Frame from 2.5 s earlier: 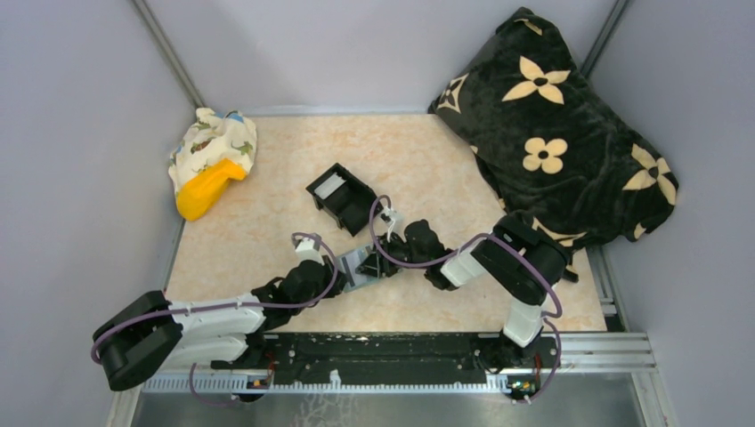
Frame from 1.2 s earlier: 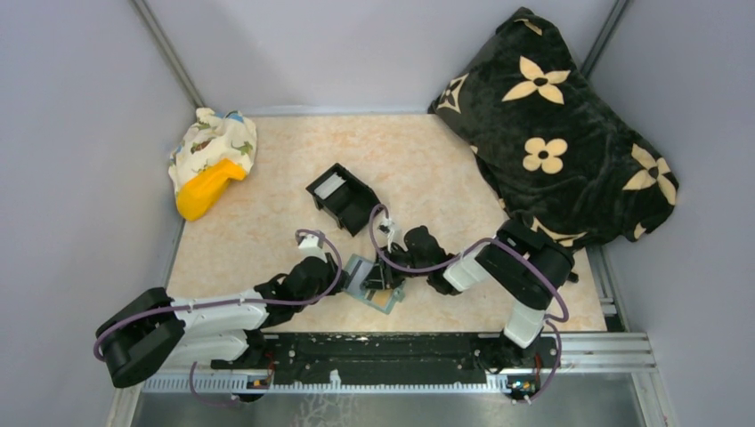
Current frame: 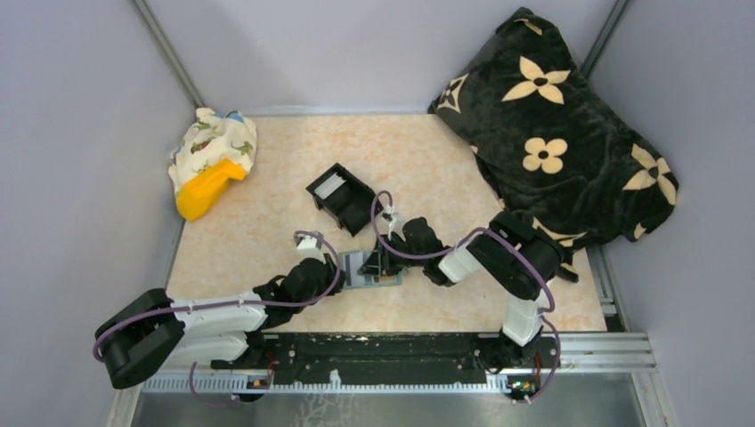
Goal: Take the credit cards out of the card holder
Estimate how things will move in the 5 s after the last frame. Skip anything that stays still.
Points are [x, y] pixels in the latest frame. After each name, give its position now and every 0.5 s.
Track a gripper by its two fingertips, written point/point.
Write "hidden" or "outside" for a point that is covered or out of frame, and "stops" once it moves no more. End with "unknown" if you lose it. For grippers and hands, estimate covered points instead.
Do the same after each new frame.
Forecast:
silver card with black stripe: [359, 269] [362, 269] [367, 267] [372, 264] [378, 250] [379, 244] [377, 245] [373, 232] [368, 209] [363, 186] [352, 182]
robot's left gripper: [343, 275]/[347, 274] [344, 274]/[348, 274] [345, 274]/[349, 274] [344, 274]/[349, 274] [339, 264]/[360, 265] [353, 243]/[368, 251] [362, 243]/[369, 252] [367, 248]/[370, 252] [369, 245]/[369, 245] [356, 193]/[356, 193] [342, 180]/[342, 180]
robot's right gripper: [358, 271]/[361, 271] [363, 269]/[364, 269] [370, 267]/[370, 267] [378, 264]/[378, 264] [392, 246]/[392, 246] [388, 241]/[388, 241] [387, 246]/[387, 246] [386, 248]/[386, 248] [386, 248]/[386, 247] [392, 245]/[395, 242] [397, 242]/[401, 240]

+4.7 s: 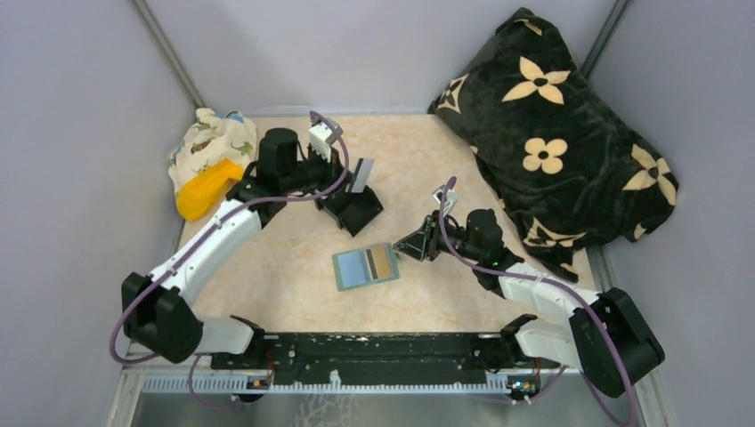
silver card with black stripe: [361, 175] [343, 189] [343, 192] stops
robot's left gripper: [354, 176]/[354, 176] [339, 188]/[339, 188] [340, 189]/[340, 189] [339, 194]/[339, 194] [337, 193]/[337, 193] [337, 193]/[338, 194] [335, 184]/[337, 186] [318, 157]/[331, 164] [363, 227]/[394, 244] [360, 263]/[385, 270] [364, 265]/[381, 263]

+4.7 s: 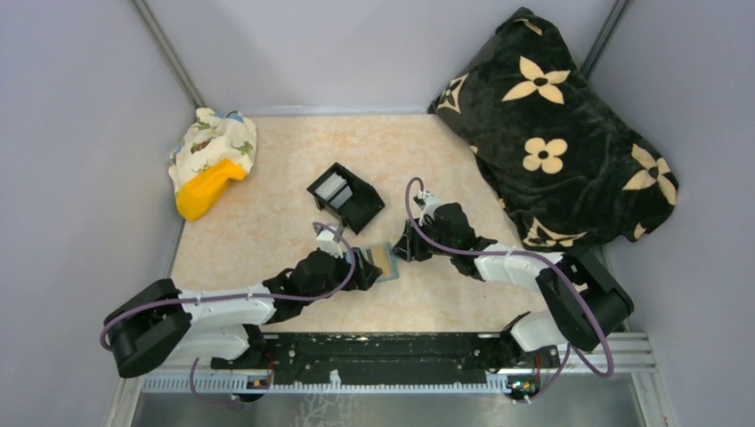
robot's right gripper: [391, 251]/[398, 249] [394, 247]/[397, 246] [395, 250]/[395, 250] [392, 255]/[392, 255] [389, 258]/[389, 258] [389, 258]/[389, 258] [388, 258]/[388, 258] [386, 256]/[386, 256] [386, 255]/[386, 255] [377, 265]/[377, 265] [379, 269]/[379, 269]

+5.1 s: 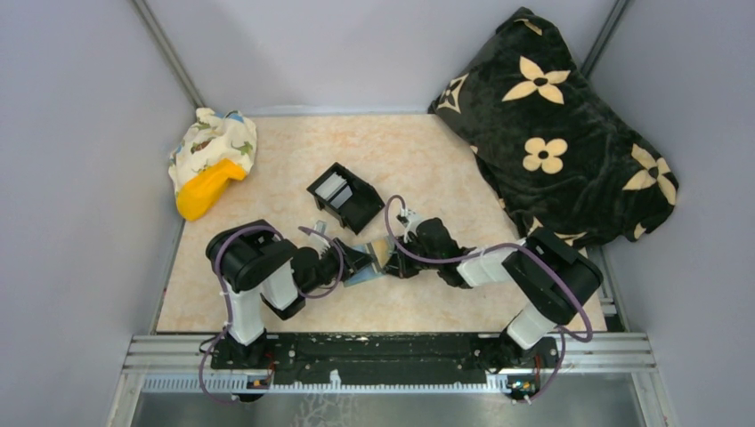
teal card holder: [368, 261] [369, 259] [367, 259] [364, 258] [362, 255] [363, 254] [362, 257] [359, 262] [356, 266] stops
gold card with black stripe: [380, 255] [381, 256] [380, 255] [378, 254] [377, 255] [377, 256] [377, 257] [373, 259] [369, 260] stops
robot's left gripper: [370, 260]/[375, 256] [370, 259]/[375, 256] [370, 260]/[375, 256] [371, 259]/[375, 256] [369, 256]/[373, 252] [370, 257]/[373, 254] [376, 264]/[380, 260] [379, 267]/[381, 264] [371, 271]/[374, 267] [359, 273]/[362, 269] [360, 272]/[360, 271]
robot's right gripper: [383, 270]/[383, 270] [402, 255]/[402, 255] [402, 260]/[402, 260] [398, 260]/[398, 260] [387, 270]/[387, 270] [387, 270]/[387, 270] [390, 267]/[390, 267] [391, 266]/[391, 266] [389, 262]/[389, 262] stops

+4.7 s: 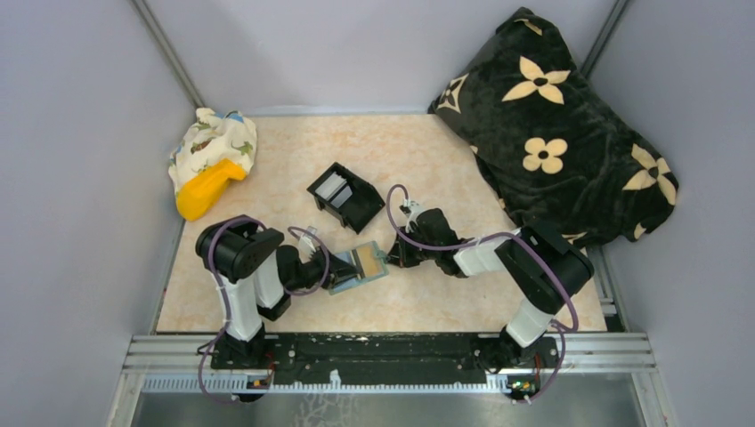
gold card with black stripe: [366, 262] [366, 262] [364, 262] [361, 261] [356, 259] [355, 261] [355, 264] [353, 259] [344, 229] [344, 210] [343, 187]
robot's left gripper: [359, 272]/[361, 270] [359, 272]/[360, 270] [356, 274]/[357, 272] [356, 274]/[356, 274] [351, 268]/[351, 268] [348, 263]/[348, 263] [349, 277]/[349, 277] [350, 272]/[350, 272] [339, 245]/[339, 245] [342, 221]/[342, 221] [339, 166]/[339, 166]
robot's right gripper: [386, 260]/[386, 260] [385, 259]/[385, 259] [384, 259]/[384, 259] [384, 258]/[384, 258] [383, 258]/[383, 258] [383, 258]/[383, 258] [397, 256]/[397, 256] [399, 257]/[399, 257] [397, 256]/[397, 256] [390, 211]/[396, 208] [397, 215]/[403, 212]

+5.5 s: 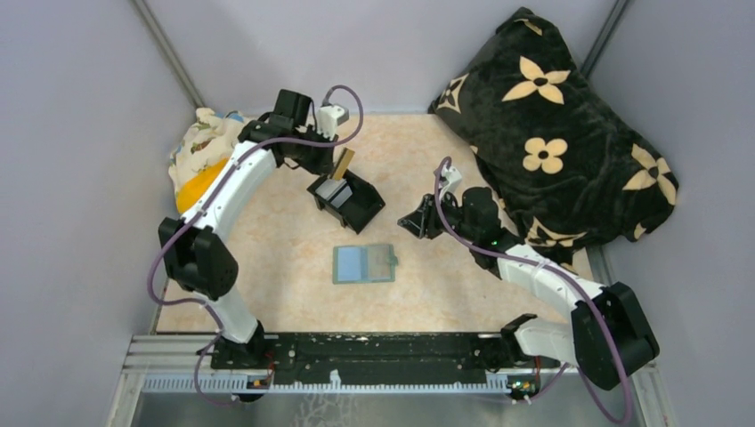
gold card with black stripe: [341, 164] [342, 173] [343, 183] [343, 188] [342, 193] [341, 196] stops
robot's left gripper: [333, 171]/[333, 171] [333, 182]/[333, 182] [334, 189]/[334, 189] [330, 189]/[330, 189] [331, 194]/[331, 194] [333, 199]/[333, 199] [333, 199]/[333, 199] [333, 200]/[334, 200] [331, 198]/[333, 200] [328, 192]/[331, 195] [329, 182]/[332, 184]

